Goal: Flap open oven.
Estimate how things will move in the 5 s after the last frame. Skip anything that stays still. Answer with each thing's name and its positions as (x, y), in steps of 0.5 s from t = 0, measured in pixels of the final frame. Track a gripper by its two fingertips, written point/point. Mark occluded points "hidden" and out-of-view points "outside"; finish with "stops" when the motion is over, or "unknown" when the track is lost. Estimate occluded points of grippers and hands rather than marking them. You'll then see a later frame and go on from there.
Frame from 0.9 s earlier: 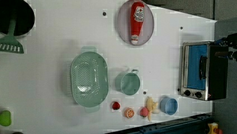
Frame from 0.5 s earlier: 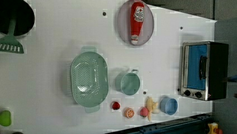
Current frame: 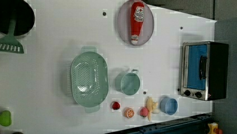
blue oven door with black handle: (197, 67) (197, 67) (197, 67) (197, 67) (197, 67) (197, 67) (197, 67) (197, 67) (196, 67) (191, 67) (180, 66)
black robot gripper: outside (221, 86)/(223, 88) (221, 80)/(222, 82) (220, 74)/(220, 76) (216, 70)/(216, 71) (209, 71)/(210, 72) (206, 70)/(206, 71) (203, 69)/(203, 71) (200, 68)/(200, 70) (189, 65)/(190, 67) (174, 65)/(174, 67)

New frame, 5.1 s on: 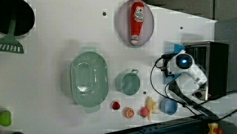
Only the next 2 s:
black robot gripper: (170, 65)/(170, 67) (169, 65)/(169, 67) (169, 62)/(169, 64) (173, 54)/(173, 57) (186, 51)/(186, 54)

